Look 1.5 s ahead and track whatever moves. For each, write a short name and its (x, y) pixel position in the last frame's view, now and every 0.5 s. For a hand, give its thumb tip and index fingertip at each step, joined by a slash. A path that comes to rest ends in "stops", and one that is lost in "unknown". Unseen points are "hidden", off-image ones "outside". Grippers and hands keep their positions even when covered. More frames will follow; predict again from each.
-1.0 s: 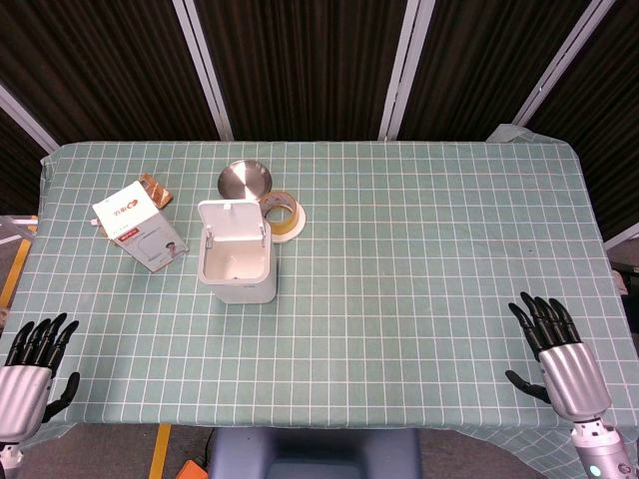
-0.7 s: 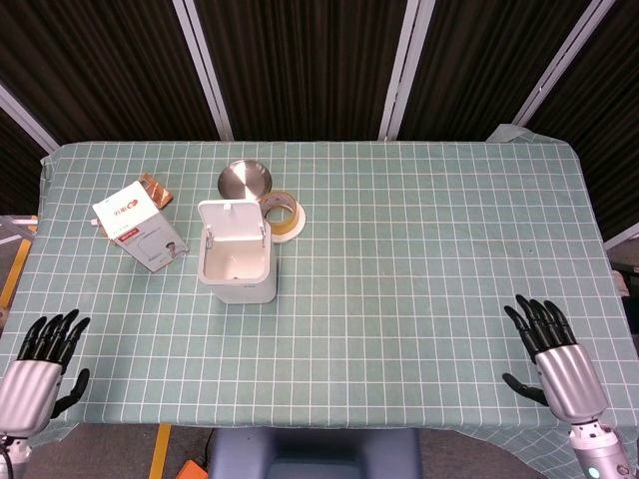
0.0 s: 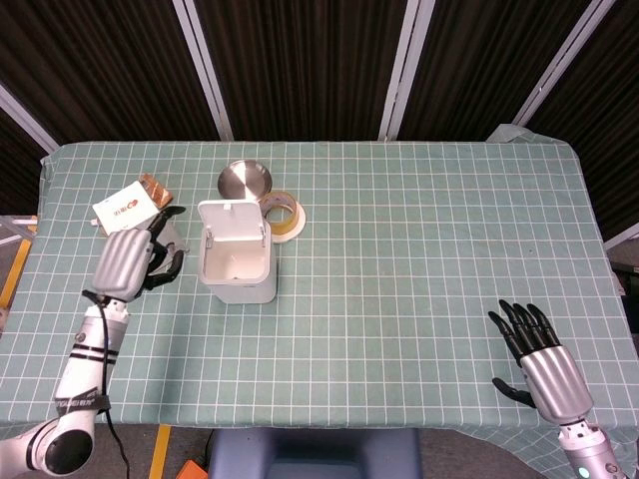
white trash bin lid: (232, 220) (232, 220) (232, 224) (234, 244)
left robot hand: (181, 252)/(184, 209) (239, 228)/(244, 188) (241, 242)/(249, 205) (225, 281)/(237, 242)

